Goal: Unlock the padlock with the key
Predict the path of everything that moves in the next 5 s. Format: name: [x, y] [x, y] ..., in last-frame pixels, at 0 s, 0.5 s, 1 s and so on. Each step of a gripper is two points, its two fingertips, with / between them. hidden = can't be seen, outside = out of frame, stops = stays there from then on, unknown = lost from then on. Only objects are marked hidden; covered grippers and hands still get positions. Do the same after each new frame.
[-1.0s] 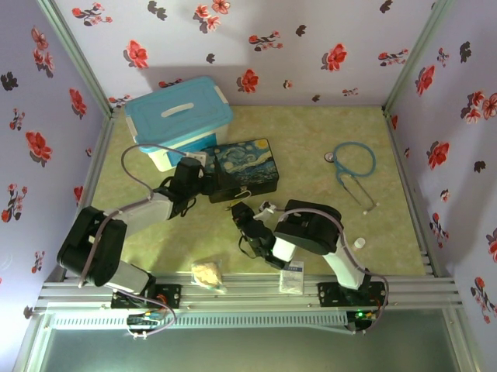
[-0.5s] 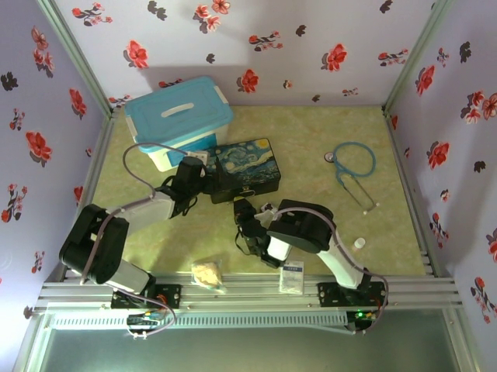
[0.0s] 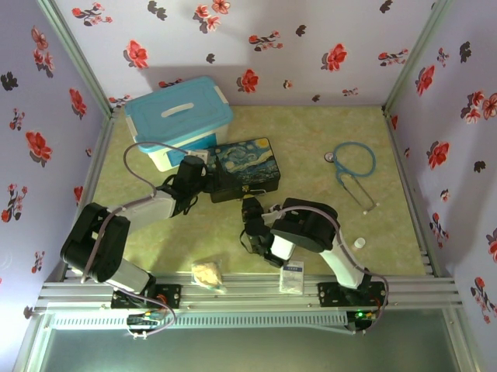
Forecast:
brass padlock with key: [252, 195] [266, 198] [272, 204] [273, 206] [285, 211] [287, 212] [287, 211] [289, 211] [291, 211] stops
robot's left gripper: [203, 174]/[214, 175] [203, 174]/[214, 175] [202, 174]/[213, 175] [197, 176]/[209, 177] [194, 180]/[207, 180] [193, 181]/[206, 182] [184, 185]/[209, 185] [194, 202]/[220, 203] [193, 201]/[219, 200] [196, 198]/[220, 198] [192, 194]/[217, 192]
robot's right gripper: [248, 195]/[249, 197] [264, 198]/[264, 200] [267, 204]/[268, 206] [269, 208]/[271, 210] [284, 212]/[287, 215] [287, 211]/[294, 216] [290, 217]/[304, 220] [280, 210]/[298, 213] [283, 216]/[298, 218] [288, 217]/[296, 217] [292, 214]/[305, 214]

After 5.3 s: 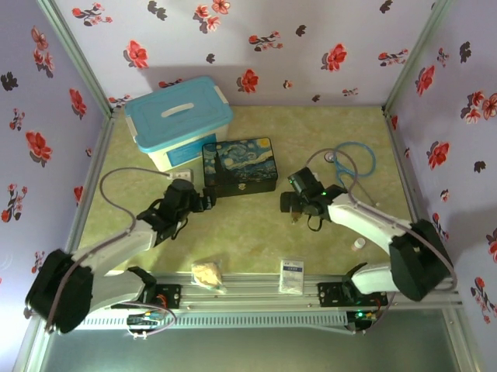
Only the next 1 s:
robot's left gripper: [183, 191]/[210, 189] [138, 185]/[168, 181] [125, 189]/[153, 182]
robot's right gripper: [289, 202]/[314, 203] [341, 171]/[369, 180] [344, 176]/[371, 185]

